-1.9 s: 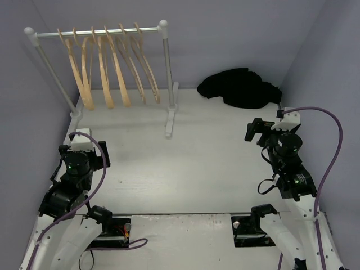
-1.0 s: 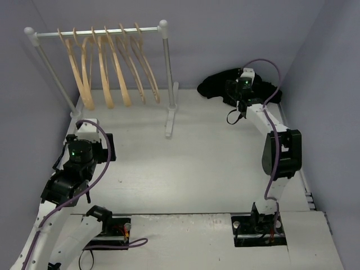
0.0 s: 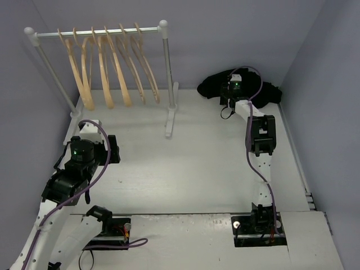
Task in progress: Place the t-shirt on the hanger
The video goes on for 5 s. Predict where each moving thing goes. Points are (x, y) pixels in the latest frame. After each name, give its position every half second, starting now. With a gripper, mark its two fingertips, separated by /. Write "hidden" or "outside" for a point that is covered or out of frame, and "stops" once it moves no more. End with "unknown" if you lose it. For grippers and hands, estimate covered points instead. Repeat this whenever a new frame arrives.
black t-shirt: (240, 88) (238, 92) (231, 105) (224, 118) (218, 128) (215, 127) (198, 119) (186, 134) (177, 152) (177, 158) (177, 164)
robot's left gripper: (97, 148)/(118, 147) (102, 149)/(122, 149) (123, 152)/(140, 151) (154, 154)/(169, 152) (171, 142)/(184, 138) (180, 144)/(180, 144) (166, 96)/(166, 96) (145, 81)/(145, 81) (148, 132)/(148, 132) (149, 149)/(150, 148) (144, 126)/(159, 126)
robot's right gripper: (224, 101)/(234, 101) (227, 112)/(227, 112) (197, 153)/(197, 153) (205, 161)/(205, 161) (206, 162)/(206, 162) (208, 162)/(208, 162) (218, 116)/(218, 116) (225, 83)/(225, 83) (201, 133)/(201, 133) (196, 147)/(196, 147) (189, 137)/(199, 133)

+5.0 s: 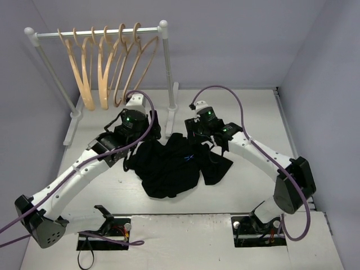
wooden hanger: (139, 65) (139, 65) (139, 65) (141, 65) (142, 65) (143, 62) (141, 63) (133, 71) (134, 112) (140, 132) (144, 138)
robot's left gripper: (144, 128)/(159, 127) (126, 77)/(143, 78) (127, 75)/(142, 77) (134, 77)/(142, 79) (137, 77)/(142, 78) (142, 77)/(142, 77) (140, 72)/(140, 72) (129, 83)/(129, 83) (125, 125)/(125, 125) (131, 147)/(131, 147) (133, 150)/(133, 150)
robot's right gripper: (189, 138)/(199, 135) (196, 126)/(210, 121) (198, 137)/(212, 132) (199, 138)/(212, 133) (198, 139)/(212, 134) (199, 139)/(212, 134) (199, 139)/(212, 134) (198, 140)/(212, 135) (203, 141)/(208, 140) (194, 151)/(197, 151) (213, 150)/(217, 151)

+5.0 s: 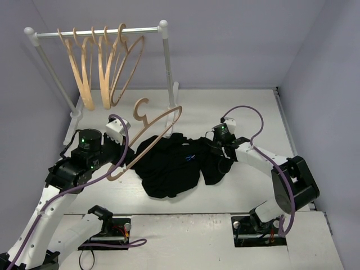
black t-shirt: (178, 164) (178, 164) (178, 164) (178, 164) (178, 164) (178, 163) (178, 163) (179, 162) (184, 148) (180, 154) (179, 159)
wooden hanger: (144, 138) (145, 139) (145, 140) (145, 140) (145, 140) (147, 143) (155, 147) (160, 148) (155, 125) (158, 139) (164, 144)
robot's left gripper: (133, 151)/(133, 151) (134, 151)/(134, 151) (134, 151)/(134, 151) (134, 151)/(134, 151) (134, 152)/(134, 152) (134, 153)/(134, 153) (141, 158)/(141, 158) (146, 158)/(146, 158) (140, 139)/(140, 139) (143, 150)/(143, 150) (151, 152)/(151, 152)
robot's right gripper: (214, 150)/(218, 150) (200, 141)/(205, 141) (198, 136)/(205, 137) (199, 137)/(206, 138) (197, 138)/(205, 139) (204, 142)/(204, 142) (206, 131)/(206, 131) (207, 131)/(207, 131) (197, 96)/(197, 96) (200, 123)/(200, 123) (215, 148)/(215, 148)

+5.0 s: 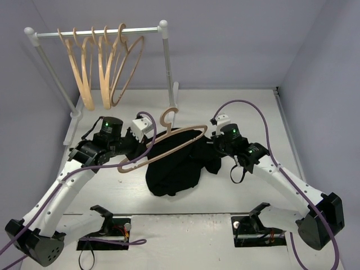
black t-shirt: (179, 159) (179, 159) (179, 158) (179, 157) (179, 156) (182, 152) (191, 129) (203, 113) (199, 131) (200, 137) (201, 138)
wooden hanger: (164, 144) (160, 141) (147, 151) (140, 147) (160, 145) (165, 134) (165, 108) (154, 101) (153, 120) (162, 129) (175, 124)
robot's left gripper: (150, 152)/(150, 152) (151, 147)/(151, 147) (139, 166)/(139, 166) (132, 162)/(132, 162) (148, 156)/(148, 156) (152, 147)/(152, 147) (154, 118)/(154, 118) (139, 118)/(139, 118) (142, 136)/(142, 136) (152, 142)/(152, 142) (163, 138)/(163, 138)
robot's right gripper: (215, 148)/(215, 148) (219, 149)/(219, 149) (216, 141)/(216, 141) (197, 117)/(197, 117) (201, 115)/(201, 115) (202, 107)/(202, 107) (192, 77)/(192, 77) (189, 76)/(189, 76) (187, 86)/(187, 86) (182, 96)/(182, 96) (175, 110)/(175, 110)

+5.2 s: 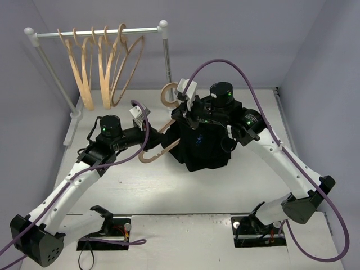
black t-shirt: (201, 138) (201, 137) (202, 137) (204, 137) (204, 140) (206, 142) (208, 144) (209, 142) (209, 140) stops
wooden hanger: (180, 123) (182, 123) (183, 122) (183, 121) (184, 123) (185, 124) (186, 124) (188, 119) (190, 114) (190, 112) (191, 109)
robot's left gripper: (168, 136)/(168, 136) (170, 133)/(170, 133) (169, 136)/(169, 136) (168, 132)/(168, 132) (168, 132)/(168, 132) (167, 130)/(167, 130) (166, 118)/(167, 124) (150, 98)/(160, 105) (166, 125)/(178, 126) (172, 121)/(183, 122) (173, 122)/(185, 122)
robot's right gripper: (171, 116)/(171, 116) (172, 121)/(176, 115) (205, 100)/(212, 92) (204, 115)/(210, 103) (200, 117)/(204, 106) (192, 123)/(193, 118) (195, 125)/(195, 124) (199, 121)/(199, 120) (200, 114)/(200, 113) (199, 114)/(200, 114) (200, 111)/(200, 110)

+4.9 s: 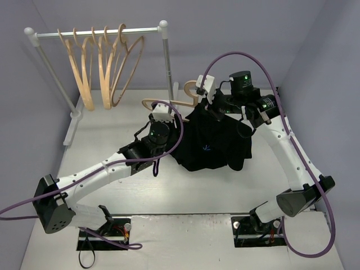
black t-shirt: (208, 138) (208, 137) (206, 137) (206, 138) (206, 140) (208, 136) (209, 132) (197, 109) (193, 124) (195, 134) (194, 138)
wooden hanger: (191, 110) (191, 108) (190, 106) (195, 110) (198, 113) (200, 111) (201, 109) (198, 82) (193, 100) (194, 114) (192, 119)
robot's left gripper: (172, 122)/(184, 122) (177, 122)/(189, 123) (174, 120)/(186, 120) (157, 118)/(168, 115) (155, 113)/(158, 112) (152, 102)/(152, 102) (160, 92)/(160, 92) (162, 62)/(162, 62) (177, 89)/(177, 89) (162, 95)/(168, 100) (159, 98)/(163, 106)
robot's right gripper: (200, 111)/(200, 111) (198, 111)/(199, 110) (197, 110)/(197, 109) (203, 112)/(203, 111) (207, 115)/(208, 114) (211, 119)/(211, 118) (211, 114)/(212, 113) (204, 83)/(204, 82) (199, 100)/(200, 99) (202, 114)/(202, 113) (200, 119)/(200, 118)

